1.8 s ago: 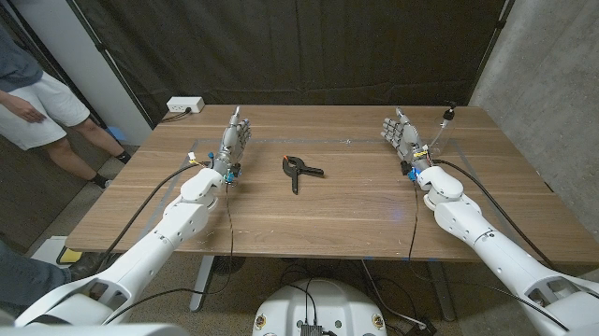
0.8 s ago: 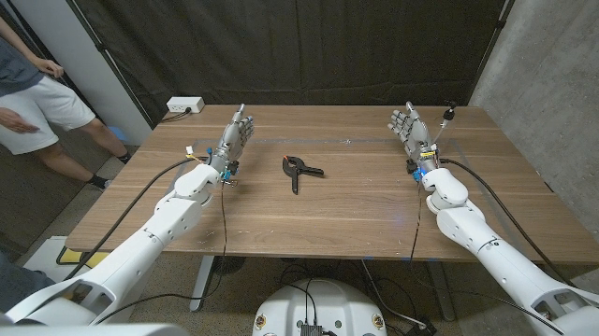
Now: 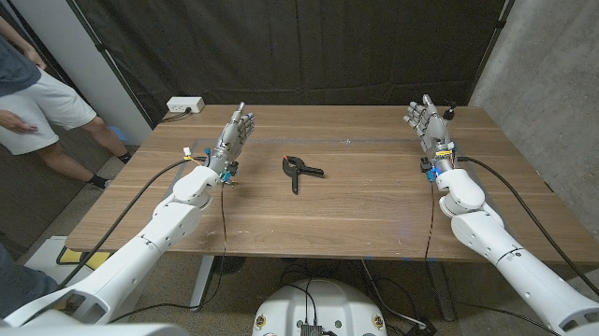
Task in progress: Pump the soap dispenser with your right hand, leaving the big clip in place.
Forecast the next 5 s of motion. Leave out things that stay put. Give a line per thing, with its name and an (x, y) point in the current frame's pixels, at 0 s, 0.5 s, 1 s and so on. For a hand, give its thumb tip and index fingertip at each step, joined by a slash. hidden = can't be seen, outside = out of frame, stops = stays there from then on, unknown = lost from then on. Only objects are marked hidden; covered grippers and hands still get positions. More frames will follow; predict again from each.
left robot hand: (242, 103)/(252, 115) (242, 103)/(251, 115) (242, 105)/(251, 116) (242, 108)/(251, 118) (240, 110)/(249, 119) (238, 110)/(247, 119) stops
right robot hand: (425, 95)/(411, 104) (433, 91)/(418, 98) (440, 87)/(426, 94) (446, 84)/(435, 90) (452, 79)/(444, 86) (453, 77)/(451, 85) (449, 79)/(453, 85) (444, 83)/(454, 85) (437, 89)/(453, 87) (434, 97)/(452, 95) (435, 101)/(454, 98)
human hand on the left: (28, 123)/(36, 128) (27, 124)/(35, 129) (26, 124)/(35, 129) (26, 123)/(35, 128) (27, 122)/(35, 128) (28, 122)/(36, 128) (32, 120)/(39, 126) (36, 117)/(44, 123) (43, 110)/(53, 116) (44, 104)/(51, 111) (38, 111)/(46, 119)

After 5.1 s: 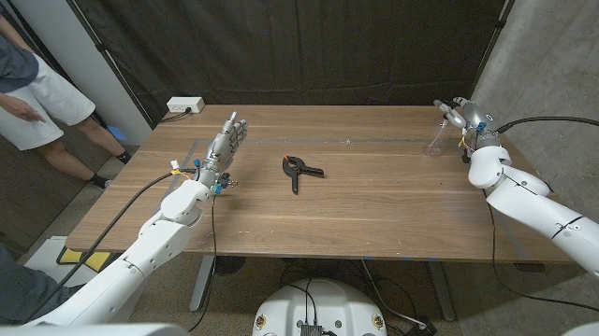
robot's right hand: (444, 97) (441, 100) (440, 102) (439, 106) (438, 110) (436, 113) (436, 115) (436, 114) (437, 108) (440, 103) (444, 100)

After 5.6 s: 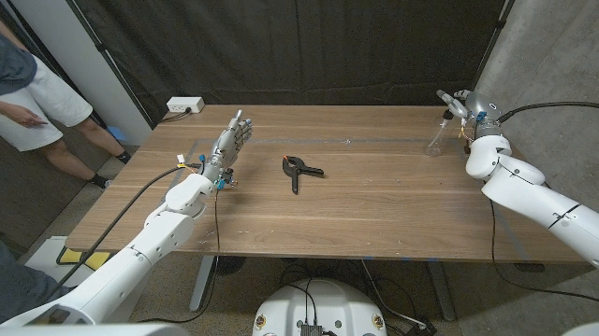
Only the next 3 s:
right robot hand: (438, 91)/(455, 94) (438, 86)/(454, 87) (433, 79)/(446, 79) (429, 77)/(437, 77) (423, 79)/(426, 83) (418, 81)/(410, 87) (411, 90)/(398, 97)

